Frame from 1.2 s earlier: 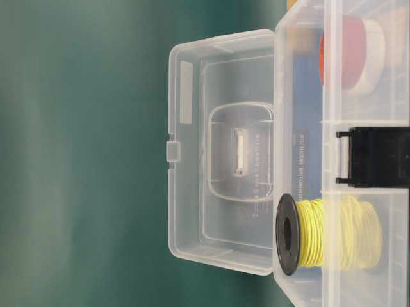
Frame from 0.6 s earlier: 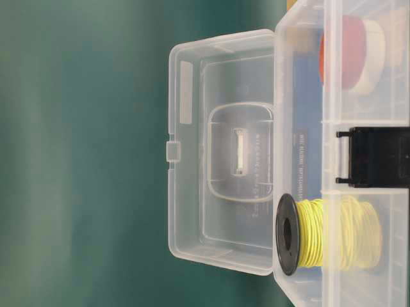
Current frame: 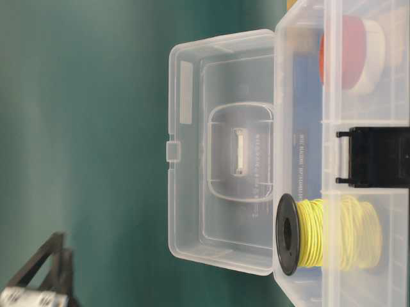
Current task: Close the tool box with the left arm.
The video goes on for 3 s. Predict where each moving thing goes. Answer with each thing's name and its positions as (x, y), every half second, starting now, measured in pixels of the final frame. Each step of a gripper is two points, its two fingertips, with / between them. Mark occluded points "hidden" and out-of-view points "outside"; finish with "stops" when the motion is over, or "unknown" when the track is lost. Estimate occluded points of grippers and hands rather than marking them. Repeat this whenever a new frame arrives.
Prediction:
clear plastic tool box lid: (222, 152) (222, 152) (222, 152) (216, 152) (217, 152) (246, 152) (275, 152)
black robot gripper: (63, 234)/(70, 251) (133, 184)/(130, 204) (181, 182)/(173, 199) (174, 186)/(164, 202) (132, 202)/(124, 220) (93, 244)/(91, 257) (54, 285)/(59, 294)

